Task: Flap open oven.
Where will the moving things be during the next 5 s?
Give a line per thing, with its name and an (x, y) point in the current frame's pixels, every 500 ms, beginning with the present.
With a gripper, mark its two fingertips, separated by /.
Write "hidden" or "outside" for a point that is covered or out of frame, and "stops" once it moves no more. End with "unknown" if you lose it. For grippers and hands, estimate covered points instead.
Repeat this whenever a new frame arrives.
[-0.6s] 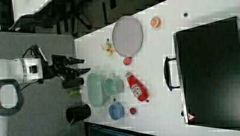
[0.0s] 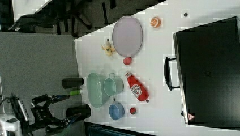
black robot gripper: (70, 97)/(80, 114) (85, 98)/(89, 106) (98, 95)/(101, 98) (118, 88)/(121, 90) (142, 82)/(146, 84) (161, 78)/(165, 79) (170, 76)/(173, 77) (175, 75)/(178, 75) (174, 75)/(177, 75) (168, 76)/(169, 75) (163, 76)/(162, 76)

